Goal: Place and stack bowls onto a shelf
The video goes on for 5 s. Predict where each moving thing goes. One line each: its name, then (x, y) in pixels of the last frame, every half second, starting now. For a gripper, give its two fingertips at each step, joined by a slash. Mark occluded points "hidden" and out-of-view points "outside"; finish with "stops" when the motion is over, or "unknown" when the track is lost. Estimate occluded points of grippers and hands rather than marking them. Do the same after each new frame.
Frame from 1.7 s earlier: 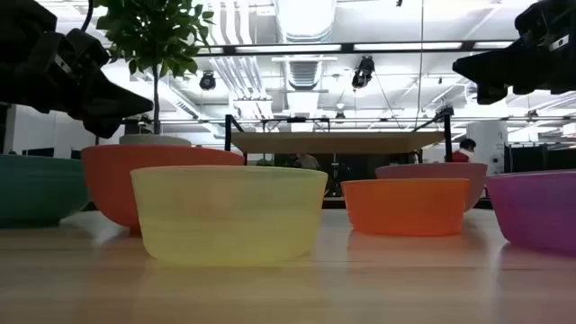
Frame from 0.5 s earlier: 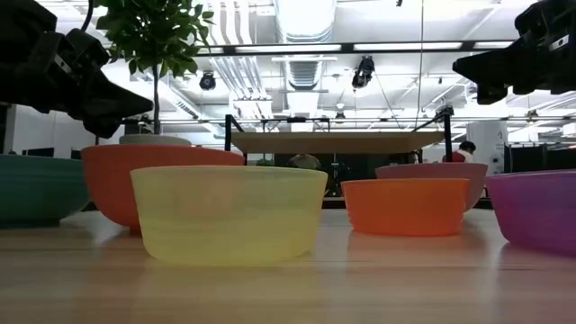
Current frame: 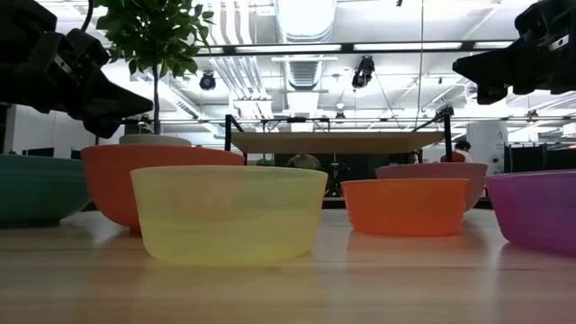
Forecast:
robot's left gripper: (150, 105)/(150, 105) (150, 105)/(150, 105) (151, 45)/(151, 45) (143, 16)/(143, 16) outside (140, 0)/(140, 0) (140, 1)/(140, 1) outside stops
robot's right gripper: (454, 80)/(453, 81) (454, 80)/(453, 81) (454, 41)/(453, 43) (431, 34)/(430, 37) (408, 44)/(408, 47) (375, 81)/(375, 83) (347, 135)/(345, 136) (338, 169)/(337, 169) (349, 171)/(349, 171) (363, 172)/(355, 173) (370, 199)/(361, 198)

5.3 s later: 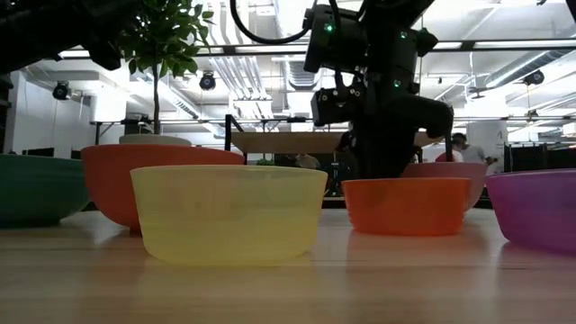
translucent orange bowl: (406, 207) (349, 145) (292, 84) (282, 86) (279, 119) (277, 123) stops
robot's right gripper: (368, 209)/(364, 208) (361, 186)/(361, 186) (293, 96)/(293, 96) (299, 98)/(299, 98) (295, 132)/(295, 132) (289, 128)/(295, 132) (292, 90)/(303, 98) (313, 45)/(322, 58) (360, 59)/(370, 72) (384, 114)/(386, 122) (314, 116)/(310, 122)

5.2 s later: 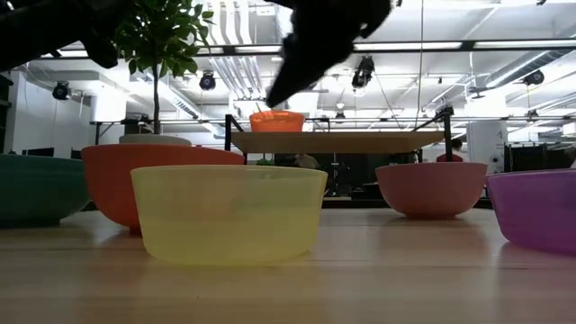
red bowl: (163, 187) (163, 187) (167, 187) (172, 170) (176, 107) (277, 70) (353, 87) (366, 107) (369, 114) stops
robot's right gripper: (267, 99)/(264, 104) (233, 140)/(224, 132) (242, 183)/(226, 167) (237, 169)/(235, 167) (231, 138)/(231, 138) (297, 46)/(297, 46) (367, 85)/(367, 85) (377, 99)/(377, 99) (381, 105)/(381, 105) (381, 105)/(379, 103) (358, 58)/(358, 60)

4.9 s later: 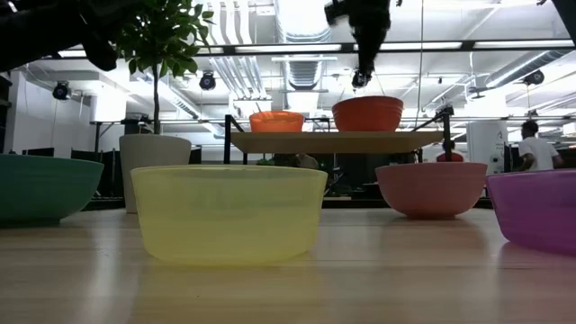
gray bowl: hidden hidden hidden hidden hidden hidden hidden (239, 168) (301, 52) (333, 42) (353, 59)
robot's left gripper: outside (151, 9)/(151, 9) outside (187, 88)/(187, 88) (218, 133)/(217, 132) (226, 145)/(226, 149) (220, 183)/(219, 189) (242, 150)/(242, 150) (292, 31)/(292, 31) (333, 31)/(333, 31) (355, 42)/(355, 42)
robot's right gripper: (362, 73)/(363, 73) outside outside (444, 4)/(435, 15) outside/(457, 7) outside/(481, 0) stops

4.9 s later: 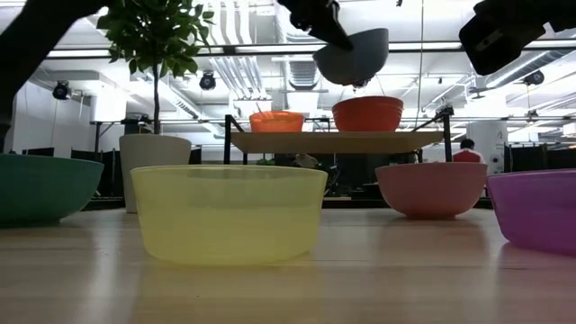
gray bowl: (352, 57) (356, 69) (358, 83) (359, 92) (360, 94) (360, 95) (360, 95) (360, 96) (360, 105) stops
robot's left gripper: (350, 44)/(350, 44) (359, 58)/(359, 58) (359, 73)/(359, 73) (360, 74)/(361, 75) (348, 45)/(349, 45) outside outside outside outside outside (211, 28)/(209, 23)
robot's right gripper: outside/(481, 2) outside/(482, 3) outside/(482, 4) outside/(482, 5) (446, 23)/(441, 32) (383, 26)/(383, 26) (359, 29)/(359, 29) (365, 55)/(365, 55) (357, 79)/(357, 79) (363, 48)/(363, 48) (363, 29)/(363, 29)

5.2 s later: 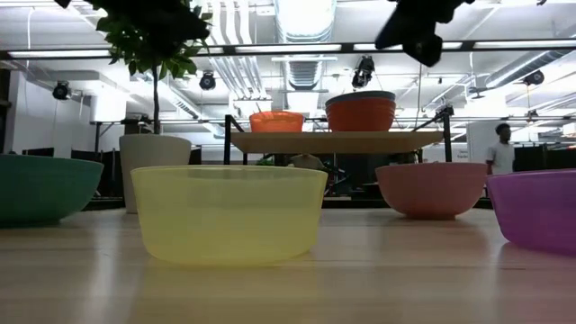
translucent yellow bowl: (229, 214) (229, 214) (229, 214) (229, 214) (226, 198) (223, 181) (231, 157) (247, 129) (262, 100) (270, 94) (272, 104)
robot's left gripper: (206, 32)/(203, 27) (209, 6)/outside (191, 39)/(186, 28) (213, 134)/(196, 110) (229, 185)/(224, 172) (227, 193)/(227, 192) (270, 93)/(270, 93) (272, 60)/(272, 60) (257, 78)/(257, 78) (259, 94)/(259, 94) (260, 94)/(262, 93)
robot's right gripper: (376, 45)/(376, 45) (367, 44)/(367, 44) (365, 52)/(365, 52) (391, 33)/(391, 33) (401, 8)/(401, 8) (405, 16)/(405, 16) (406, 19)/(406, 19) (408, 22)/(408, 22) (410, 27)/(410, 27) stops

